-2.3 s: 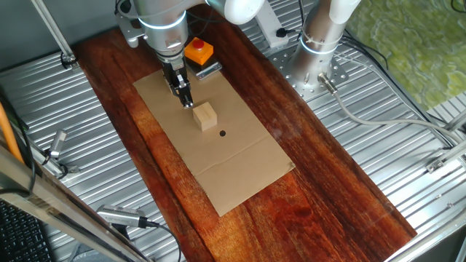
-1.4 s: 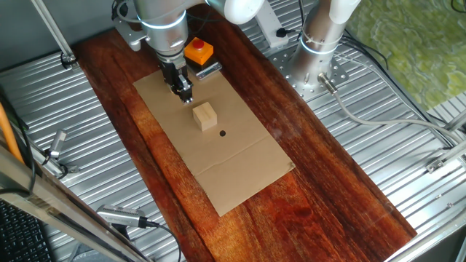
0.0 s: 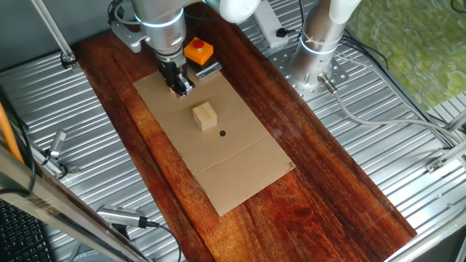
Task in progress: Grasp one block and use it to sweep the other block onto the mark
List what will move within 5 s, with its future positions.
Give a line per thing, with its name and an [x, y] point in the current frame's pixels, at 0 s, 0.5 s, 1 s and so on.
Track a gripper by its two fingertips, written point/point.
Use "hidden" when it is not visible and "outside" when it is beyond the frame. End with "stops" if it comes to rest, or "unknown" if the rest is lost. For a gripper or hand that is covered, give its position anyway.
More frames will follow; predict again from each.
gripper: [181, 96]/[181, 96] [180, 84]/[180, 84] [174, 67]/[174, 67] [171, 64]/[171, 64] [171, 66]/[171, 66] [171, 65]/[171, 65] [172, 65]/[172, 65] [172, 65]/[172, 65] [170, 60]/[170, 60] stops

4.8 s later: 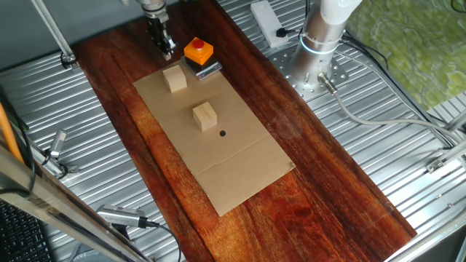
pale wooden block: [175, 79] [175, 79] [175, 79] [175, 79] [175, 80] [178, 83] [181, 88] [185, 93] stops
gripper: [168, 59]/[168, 59] [167, 62]/[167, 62] [167, 66]/[167, 66] [168, 68]/[168, 68] [168, 71]/[168, 71] [170, 74]/[170, 74] [173, 79]/[173, 79] [176, 86]/[176, 86] stops

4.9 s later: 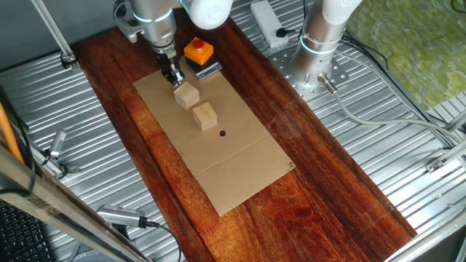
pale wooden block: [186, 95] [186, 95] [186, 95] [187, 95] [188, 97] [192, 100] [195, 103] [199, 112] [201, 116] stops
grained wooden block: [205, 116] [205, 116] [205, 116] [205, 116] [205, 116] [205, 116] [205, 116] [210, 124] [212, 127] stops
gripper: [175, 87]/[175, 87] [176, 87]/[176, 87] [176, 87]/[176, 87] [176, 87]/[176, 87] [183, 88]/[183, 88] [189, 91]/[189, 91] [192, 93]/[192, 93] [196, 102]/[196, 102] [196, 106]/[196, 106] stops

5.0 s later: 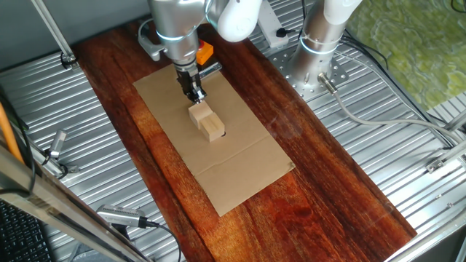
pale wooden block: [201, 116] [201, 116] [201, 116] [201, 116] [202, 117] [206, 122] [214, 132] stops
grained wooden block: [212, 127] [212, 127] [212, 127] [212, 127] [213, 129] [218, 135] [225, 144] stops
gripper: [196, 105]/[196, 105] [196, 105]/[196, 105] [196, 105]/[196, 105] [196, 105]/[196, 105] [197, 106]/[197, 106] [203, 112]/[203, 112] [211, 120]/[211, 120] [211, 122]/[211, 122] [209, 117]/[209, 117] stops

